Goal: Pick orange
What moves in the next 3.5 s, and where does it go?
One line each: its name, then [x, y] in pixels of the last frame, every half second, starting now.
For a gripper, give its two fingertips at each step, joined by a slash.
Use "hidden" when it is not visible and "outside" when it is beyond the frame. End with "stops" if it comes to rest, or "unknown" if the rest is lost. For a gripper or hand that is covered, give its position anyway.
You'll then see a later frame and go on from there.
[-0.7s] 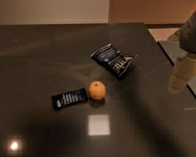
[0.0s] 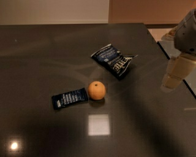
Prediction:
orange: [97, 91] [97, 91] [97, 91] [97, 91] [97, 91] [97, 90] [100, 88] [102, 85]
robot gripper: [165, 90]/[162, 39] [143, 93]/[138, 44] [120, 97]/[115, 50] [109, 105]/[103, 59] [104, 109]/[96, 64] [102, 109]/[93, 68] [102, 103]/[95, 71] [103, 96]/[97, 75]

